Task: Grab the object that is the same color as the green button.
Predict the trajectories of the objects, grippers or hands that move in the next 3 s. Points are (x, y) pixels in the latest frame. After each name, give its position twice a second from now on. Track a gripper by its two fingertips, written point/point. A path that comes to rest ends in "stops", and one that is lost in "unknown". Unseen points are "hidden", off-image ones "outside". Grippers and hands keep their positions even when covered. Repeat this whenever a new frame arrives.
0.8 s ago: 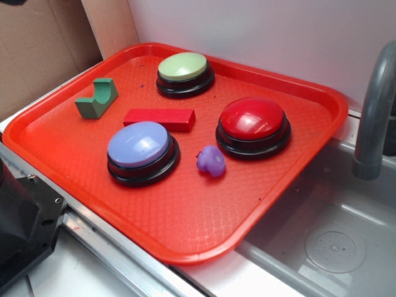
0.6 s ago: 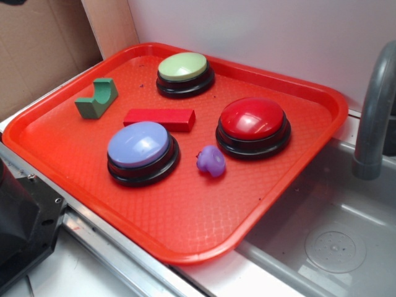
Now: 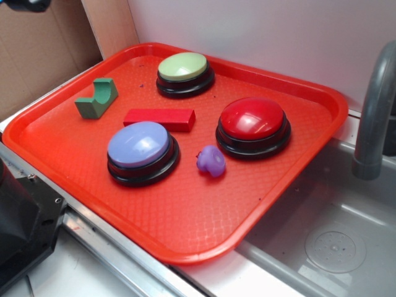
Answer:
green arch block: (97, 99) (97, 99) (97, 99) (97, 99) (97, 99) (102, 78) (107, 56)
robot's right gripper: (3, 8)/(39, 11) (26, 32)/(68, 34) (44, 64)/(86, 66) (62, 98)/(100, 98) (72, 116)/(109, 114) (78, 118)/(106, 116) (83, 85)/(113, 86)

